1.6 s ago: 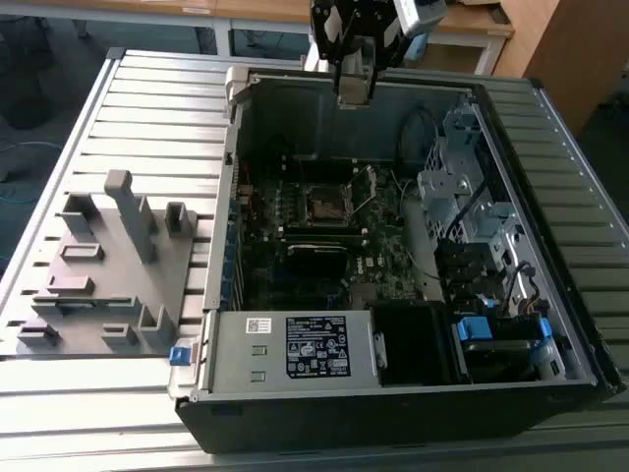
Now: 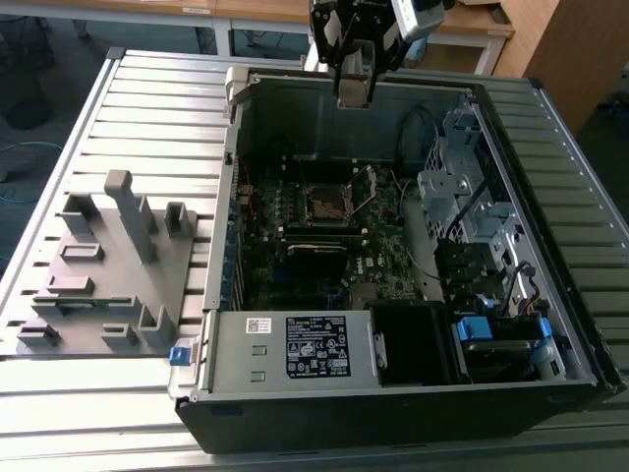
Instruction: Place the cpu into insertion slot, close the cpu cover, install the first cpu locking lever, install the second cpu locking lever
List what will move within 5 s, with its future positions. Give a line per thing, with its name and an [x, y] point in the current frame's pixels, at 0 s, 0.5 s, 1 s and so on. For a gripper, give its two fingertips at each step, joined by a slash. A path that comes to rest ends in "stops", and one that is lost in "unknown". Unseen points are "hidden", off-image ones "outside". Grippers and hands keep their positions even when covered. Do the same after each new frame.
square silver CPU: [353, 93] [353, 95] [352, 96] [352, 97] [352, 100] [351, 107] [350, 110] [350, 113] stops
black robot gripper: [335, 95]/[370, 98] [335, 97]/[369, 100] [335, 98]/[369, 101] [335, 99]/[369, 102] [335, 102]/[368, 105] [334, 109]/[368, 112] [333, 111]/[367, 114] [333, 114]/[366, 117] stops

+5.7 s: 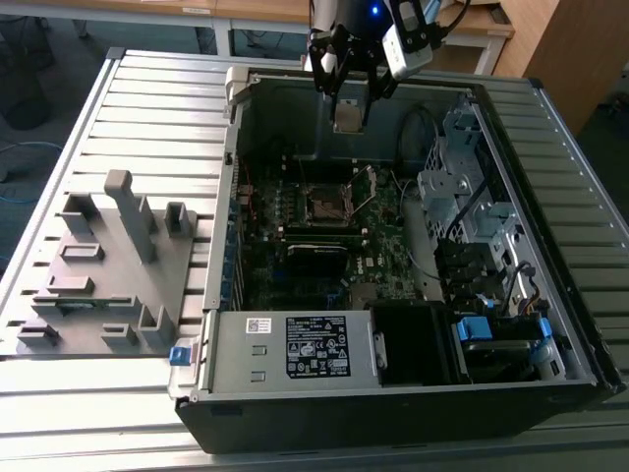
square silver CPU: [348, 119] [348, 119] [348, 120] [348, 120] [347, 120] [346, 120] [346, 121] [345, 123] [345, 124] [344, 129] [343, 134]
black robot gripper: [332, 120]/[365, 123] [332, 120]/[365, 123] [332, 121]/[365, 124] [331, 121]/[365, 124] [331, 121]/[364, 124] [330, 121]/[363, 124] [330, 122]/[362, 125] [330, 124]/[361, 127] [329, 125]/[361, 128] [328, 130]/[360, 133] [327, 135]/[358, 138]

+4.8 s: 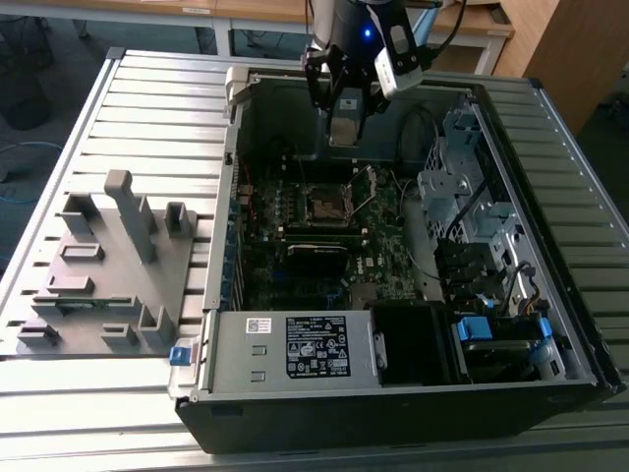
square silver CPU: [343, 133] [342, 136] [342, 138] [342, 138] [342, 140] [342, 143] stops
black robot gripper: [327, 134]/[359, 137] [327, 137]/[358, 140] [327, 139]/[358, 142] [327, 139]/[358, 142] [326, 140]/[358, 143] [326, 143]/[357, 146] stops

